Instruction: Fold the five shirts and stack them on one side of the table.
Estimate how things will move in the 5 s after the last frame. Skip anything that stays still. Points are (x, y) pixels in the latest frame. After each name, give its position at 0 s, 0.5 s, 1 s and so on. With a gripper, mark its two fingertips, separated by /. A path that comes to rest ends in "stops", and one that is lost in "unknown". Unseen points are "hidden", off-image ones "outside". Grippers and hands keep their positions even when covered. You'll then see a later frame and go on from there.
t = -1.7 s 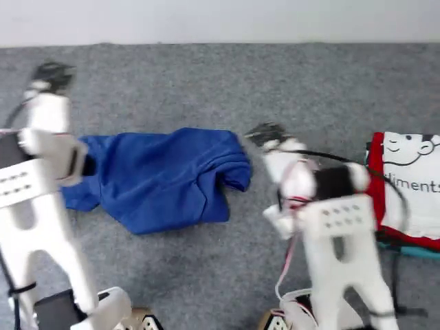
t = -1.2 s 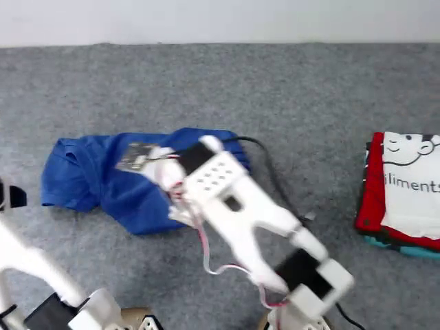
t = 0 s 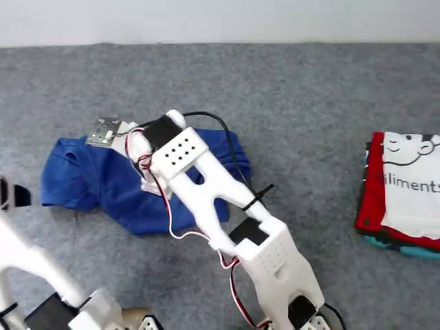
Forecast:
blue t-shirt: (148, 176) (148, 176) (148, 176) (148, 176) (143, 174) (130, 176) (99, 187) (93, 189) stops
left gripper: (18, 204)/(30, 198) (97, 228)/(122, 238) (133, 233)/(161, 248) (140, 225)/(155, 231) (106, 204)/(111, 206) (47, 193)/(50, 194) (12, 221)/(14, 223) (7, 228)/(9, 231) (7, 228)/(10, 231) (6, 228)/(9, 230) (4, 226)/(6, 229)
right gripper: (155, 188)/(167, 180) (218, 166)/(228, 159) (254, 167)/(264, 161) (262, 173)/(271, 166) (262, 172)/(272, 165) (256, 176)/(266, 169) (219, 189)/(230, 181) (171, 183)/(183, 173) (157, 181)/(169, 171) (156, 180)/(169, 170) (152, 180)/(166, 171)

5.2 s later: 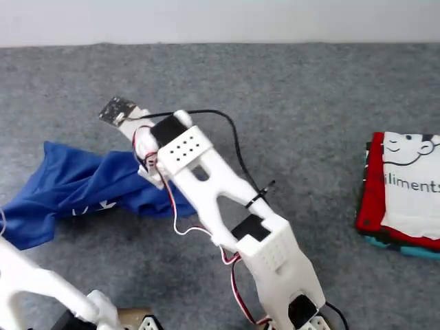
blue t-shirt: (93, 189) (91, 190) (94, 186) (118, 201) (125, 206) (125, 204) (124, 202) (125, 192) (123, 141) (127, 113) (155, 149)
left gripper: (3, 226)/(5, 229) (3, 228)/(5, 230) (2, 225)/(4, 227) (7, 225)/(10, 228) (16, 227)/(18, 229) (16, 224)/(19, 227) (15, 221)/(18, 224) (14, 203)/(17, 206) (9, 112)/(13, 114) (18, 72)/(22, 74) (53, 145)/(57, 147)
right gripper: (148, 181)/(162, 172) (151, 197)/(158, 192) (156, 178)/(162, 174) (202, 179)/(214, 173) (191, 182)/(206, 175) (187, 173)/(199, 167) (189, 160)/(196, 156) (195, 137)/(200, 134) (220, 73)/(225, 70) (241, 53)/(246, 51) (252, 111)/(256, 108)

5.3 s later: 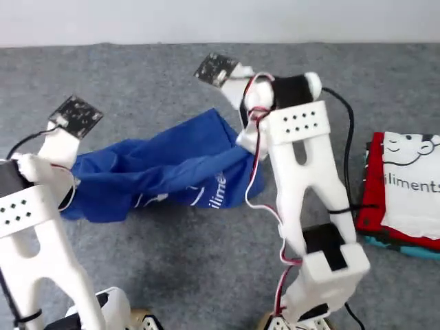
blue t-shirt: (165, 172) (157, 188) (155, 201) (155, 201) (155, 201) (155, 202) (156, 207) (157, 212) (158, 216) stops
left gripper: (67, 192)/(71, 195) (41, 232)/(45, 234) (42, 247)/(46, 250) (41, 257)/(55, 253) (24, 243)/(40, 239) (14, 230)/(26, 230) (13, 229)/(25, 229) stops
right gripper: (247, 151)/(252, 148) (254, 232)/(259, 229) (249, 227)/(261, 220) (212, 224)/(227, 216) (217, 245)/(232, 237) (232, 276)/(246, 278) (231, 281)/(245, 280) (230, 285)/(243, 283) (228, 287)/(240, 282) (224, 278)/(237, 275) (233, 284)/(245, 284)

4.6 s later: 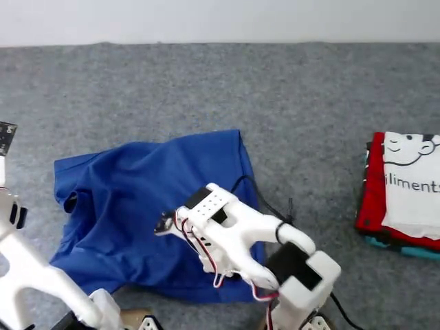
blue t-shirt: (158, 216) (159, 219) (159, 219) (159, 219) (159, 219) (159, 219) (159, 218) (159, 217) (158, 215) (156, 206) (154, 196)
left gripper: (11, 227)/(22, 228) (11, 227)/(22, 228) (11, 226)/(22, 227) (11, 226)/(22, 226) (12, 226)/(23, 226) (13, 226)/(24, 226) (13, 226)/(24, 226) (14, 226)/(25, 225) (20, 222)/(31, 221) (47, 202)/(57, 202) (74, 183)/(83, 183)
right gripper: (224, 276)/(237, 274) (235, 286)/(247, 286) (230, 291)/(242, 288) (227, 297)/(239, 291) (224, 301)/(239, 293) (217, 299)/(232, 291) (218, 286)/(229, 279) (218, 273)/(226, 268) (219, 257)/(225, 253) (223, 227)/(228, 224) (227, 198)/(232, 195)

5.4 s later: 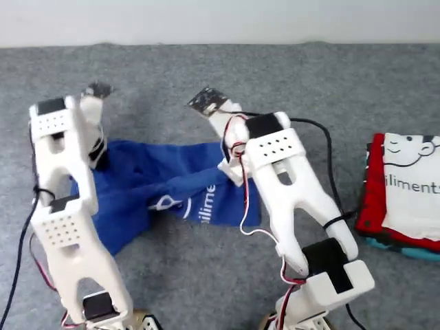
blue t-shirt: (153, 189) (153, 188) (153, 189) (153, 191) (153, 191) (153, 191) (153, 181) (154, 171) (141, 155) (130, 146) (135, 161)
left gripper: (95, 168)/(103, 168) (76, 140)/(91, 136) (77, 216)/(102, 220) (82, 249)/(109, 261) (82, 253)/(107, 267) (87, 252)/(111, 267) (78, 230)/(94, 241) (69, 209)/(77, 214) (33, 171)/(35, 173) (0, 135)/(0, 137) (0, 134)/(0, 136)
right gripper: (230, 175)/(234, 171) (232, 169)/(237, 166) (233, 172)/(238, 168) (234, 177)/(239, 173) (234, 177)/(239, 173) (234, 177)/(239, 173) (235, 159)/(240, 155) (236, 141)/(241, 138) (250, 121)/(255, 118) (270, 98)/(275, 93) (278, 95)/(283, 91)

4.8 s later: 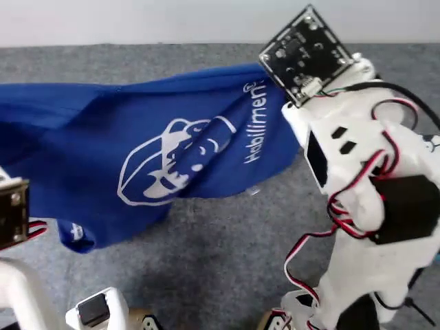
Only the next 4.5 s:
blue t-shirt: (134, 150) (137, 177) (150, 202) (165, 217) (165, 217) (165, 217) (165, 217) (165, 217) (165, 210) (165, 187)
left gripper: (0, 127)/(0, 129) (0, 144)/(0, 146) (19, 166)/(21, 168) (63, 188)/(68, 190) (67, 188)/(71, 190) (67, 188)/(71, 190) (67, 188)/(71, 190) (67, 188)/(71, 190) (60, 176)/(64, 178) (40, 139)/(44, 141)
right gripper: (278, 81)/(284, 76) (277, 117)/(282, 112) (251, 159)/(257, 155) (225, 200)/(231, 197) (227, 190)/(239, 187) (224, 197)/(237, 196) (224, 198)/(235, 197) (226, 195)/(232, 195) (236, 167)/(241, 166) (268, 130)/(273, 127)

